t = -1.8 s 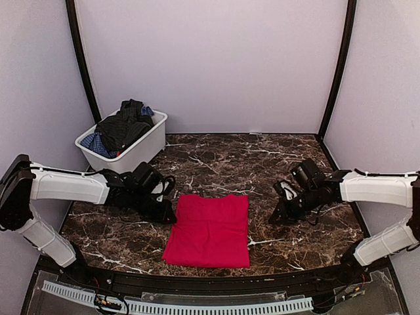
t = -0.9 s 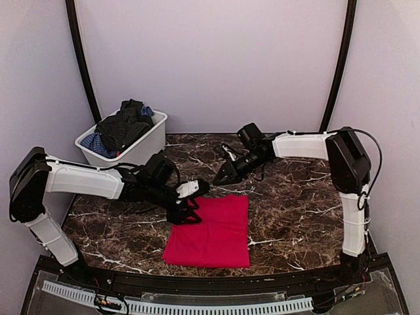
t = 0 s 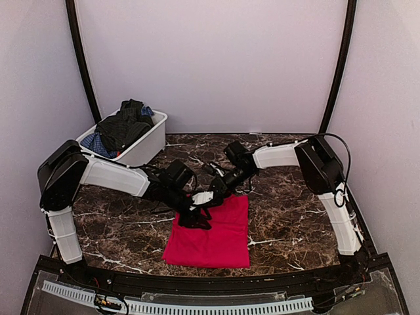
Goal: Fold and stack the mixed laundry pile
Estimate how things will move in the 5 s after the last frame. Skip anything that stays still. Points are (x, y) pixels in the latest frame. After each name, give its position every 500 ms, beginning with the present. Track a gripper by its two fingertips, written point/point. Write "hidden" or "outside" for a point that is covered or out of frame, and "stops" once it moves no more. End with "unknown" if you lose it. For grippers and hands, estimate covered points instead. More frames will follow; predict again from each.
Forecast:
red shirt: (209, 232) (210, 229) (211, 226) (211, 221) (211, 218) (211, 218) (211, 218) (211, 218) (211, 218) (211, 217) (210, 213)
robot's left gripper: (210, 220)/(210, 228) (212, 219)/(212, 220) (214, 206)/(214, 207) (214, 189)/(214, 189) (212, 185)/(213, 190) (192, 162)/(199, 169) (177, 186)/(185, 189) (178, 193)/(186, 195) (181, 194)/(188, 195) (186, 189)/(187, 189) (178, 181)/(179, 182)
robot's right gripper: (205, 200)/(208, 201) (206, 201)/(208, 201) (206, 201)/(207, 201) (205, 201)/(207, 202) (215, 191)/(219, 191) (242, 174)/(247, 173) (242, 195)/(247, 195) (240, 201)/(246, 199) (241, 199)/(245, 198) (243, 197)/(243, 197) (244, 186)/(244, 186)

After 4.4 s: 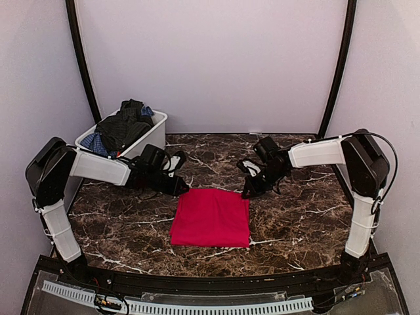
red shirt: (211, 218) (210, 214) (209, 207) (209, 205) (210, 203) stops
robot's left gripper: (186, 189)/(188, 189) (180, 184)/(180, 184) (173, 182)/(174, 182) (174, 181)/(178, 182) (168, 183)/(178, 183) (198, 225)/(207, 223) (186, 217)/(196, 215) (223, 199)/(231, 207) (241, 222)/(244, 234) (244, 228)/(244, 228) (248, 217)/(248, 217)
robot's right gripper: (242, 197)/(243, 197) (244, 189)/(244, 188) (241, 181)/(241, 181) (240, 180)/(241, 179) (238, 168)/(248, 168) (216, 215)/(223, 219) (236, 214)/(241, 219) (257, 199)/(263, 204) (262, 206)/(269, 212) (262, 208)/(269, 215) (254, 210)/(261, 220)

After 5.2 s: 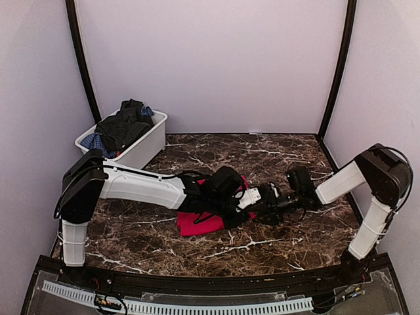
red shirt: (213, 205) (213, 206) (225, 204) (246, 200) (297, 179) (319, 165) (267, 189) (240, 190) (241, 190) (246, 193) (245, 193)
robot's left gripper: (248, 218)/(249, 218) (248, 218)/(248, 218) (249, 216)/(250, 219) (219, 190)/(234, 210) (204, 188)/(221, 204) (182, 178)/(203, 187) (154, 167)/(174, 165) (157, 155)/(178, 150) (207, 182)/(228, 182) (191, 182)/(212, 181) (170, 147)/(192, 145)
robot's right gripper: (247, 209)/(253, 220) (238, 206)/(243, 215) (234, 207)/(235, 210) (259, 198)/(260, 198) (310, 168)/(312, 168) (310, 162)/(311, 161) (230, 194)/(237, 190) (221, 150)/(236, 151) (248, 184)/(260, 186) (246, 193)/(261, 192) (218, 206)/(238, 197)

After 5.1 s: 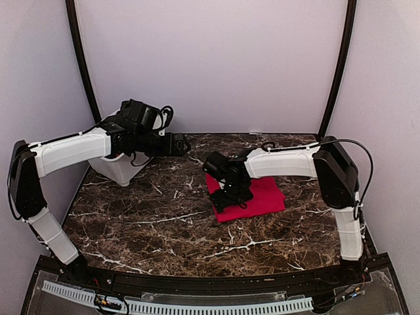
red shirt: (245, 194) (270, 175) (286, 158) (290, 154) (299, 150) (303, 147) stops
dark pinstriped shirt: (124, 127) (124, 127) (124, 127) (124, 127) (124, 127) (124, 127) (124, 127) (124, 127) (124, 128) (125, 125) (142, 101)
robot's left gripper: (168, 150)/(191, 148) (165, 154)/(188, 153) (161, 154)/(184, 154) (158, 154)/(181, 154) (157, 153)/(180, 153) (157, 154)/(179, 153) (151, 137)/(174, 132) (115, 106)/(139, 99) (120, 128)/(142, 124) (130, 113)/(130, 113) (129, 31)/(129, 30)
robot's right gripper: (220, 209)/(241, 200) (248, 187)/(267, 182) (269, 167)/(284, 165) (273, 160)/(288, 159) (285, 157)/(300, 155) (289, 154)/(305, 152) (292, 136)/(311, 132) (291, 95)/(313, 96) (287, 125)/(306, 128) (281, 138)/(299, 141) (279, 136)/(296, 139)

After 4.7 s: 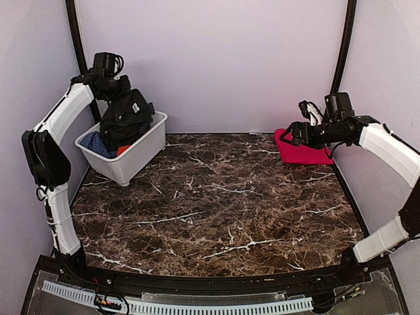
dark pinstriped shirt: (125, 120) (153, 88) (224, 107) (215, 144) (210, 179) (213, 188) (215, 187) (225, 174) (239, 156) (240, 158) (243, 163)
robot's left gripper: (126, 90)/(127, 90) (156, 3)/(157, 3) (217, 28)/(218, 28) (209, 69)/(209, 68) (180, 147)/(192, 149) (169, 159)/(185, 158) (167, 161)/(183, 161) (165, 162)/(184, 163) (179, 163)/(191, 165) (173, 149)/(185, 152) (176, 159)/(195, 161)
robot's right gripper: (280, 138)/(297, 141) (278, 136)/(295, 139) (276, 136)/(293, 139) (275, 138)/(292, 141) (266, 150)/(281, 152) (238, 189)/(251, 185) (254, 164)/(267, 161) (250, 183)/(253, 183) (256, 127)/(256, 127) (268, 154)/(268, 154) (290, 182)/(290, 182)

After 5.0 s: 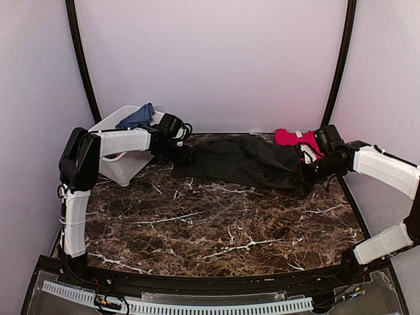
dark pinstriped shirt: (243, 163) (243, 163) (249, 144) (239, 138) (229, 150) (227, 168) (226, 173) (226, 174) stops
robot's left gripper: (176, 159)/(195, 161) (181, 160)/(192, 160) (184, 144)/(185, 144) (166, 75)/(166, 75) (140, 170)/(153, 174) (153, 172)/(168, 173) (161, 193)/(176, 197) (159, 190)/(159, 190) (158, 189)/(158, 189) (156, 199)/(156, 199) (153, 194)/(153, 195)
robot's right gripper: (290, 182)/(290, 182) (291, 181)/(291, 181) (298, 143)/(298, 143) (309, 69)/(309, 69) (293, 174)/(310, 178) (276, 173)/(291, 177) (266, 196)/(282, 196) (285, 176)/(285, 176) (277, 184)/(290, 183) (262, 211)/(274, 208) (282, 205)/(282, 205)

